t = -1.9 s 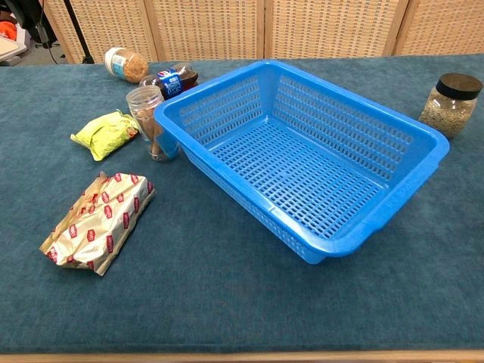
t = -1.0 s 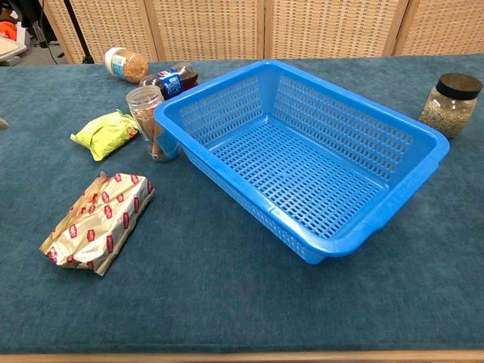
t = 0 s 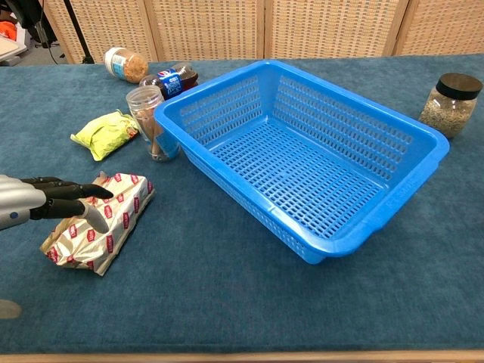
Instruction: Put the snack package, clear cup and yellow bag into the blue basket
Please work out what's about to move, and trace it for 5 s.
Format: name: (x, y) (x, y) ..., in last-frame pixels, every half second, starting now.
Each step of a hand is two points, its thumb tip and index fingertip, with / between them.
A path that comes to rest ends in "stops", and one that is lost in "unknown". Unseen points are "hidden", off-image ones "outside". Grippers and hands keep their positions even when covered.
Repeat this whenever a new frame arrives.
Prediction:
gold and red snack package: (99, 223) (95, 221) (76, 208) (76, 208) (76, 208) (71, 201) (70, 200) (70, 200) (70, 200) (70, 200) (67, 207)
five-fingered robot hand: (20, 311)/(107, 231) (19, 323)/(102, 253) (0, 291)/(55, 228) (0, 293)/(63, 226) (0, 300)/(64, 237) (0, 281)/(33, 225) (0, 240)/(10, 174) (0, 231)/(25, 161) (29, 231)/(55, 165) (54, 235)/(73, 176) (68, 237)/(81, 186)

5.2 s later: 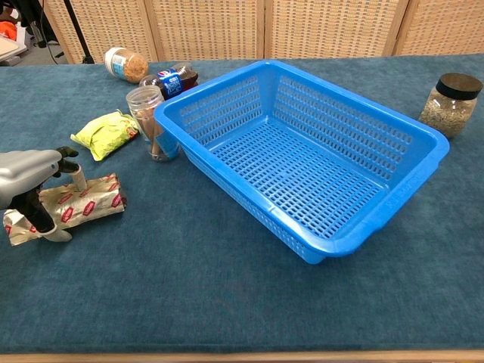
gold and red snack package: (65, 209) (51, 168) (85, 94) (192, 68) (243, 116) (250, 138) stops
five-fingered robot hand: (71, 237)/(82, 190) (51, 189)/(62, 147) (88, 118)/(101, 69) (191, 91)/(206, 45) (253, 121)/(278, 60) (200, 103)/(226, 35) (98, 91)/(133, 27) (119, 118)/(153, 62) (143, 130)/(165, 91) (147, 144)/(160, 107) (147, 137)/(159, 103)

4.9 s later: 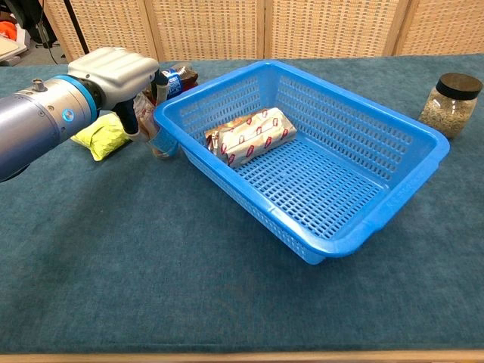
clear cup with blue label: (150, 124) (137, 104) (151, 41) (219, 50) (255, 136) (264, 158) stops
yellow bag: (107, 135) (107, 135) (107, 135) (107, 135) (107, 135) (107, 135) (107, 135) (107, 135) (107, 135) (105, 136) (97, 128)
five-fingered robot hand: (148, 139)/(160, 105) (141, 123)/(150, 91) (153, 59)/(160, 20) (220, 70)/(232, 29) (249, 127)/(278, 68) (207, 113)/(241, 46) (100, 97)/(136, 31) (60, 120)/(96, 63) (83, 152)/(118, 105) (90, 158)/(121, 118) (88, 144)/(110, 116)

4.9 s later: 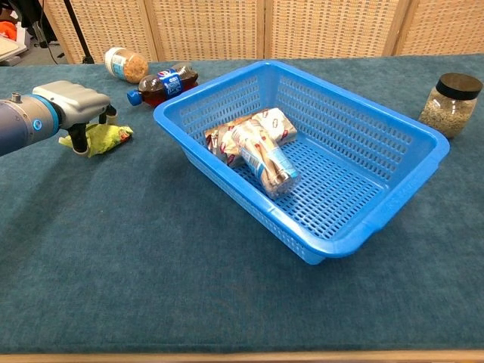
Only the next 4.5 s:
yellow bag: (97, 139) (96, 86) (132, 50) (228, 60) (249, 131) (235, 129) (226, 124) (220, 151) stops
five-fingered robot hand: (88, 154)/(111, 128) (88, 102)/(108, 70) (122, 69)/(142, 29) (216, 82)/(240, 36) (241, 139)/(265, 101) (222, 129)/(255, 67) (209, 104)/(240, 31) (196, 76)/(219, 0) (58, 55)/(91, 0) outside

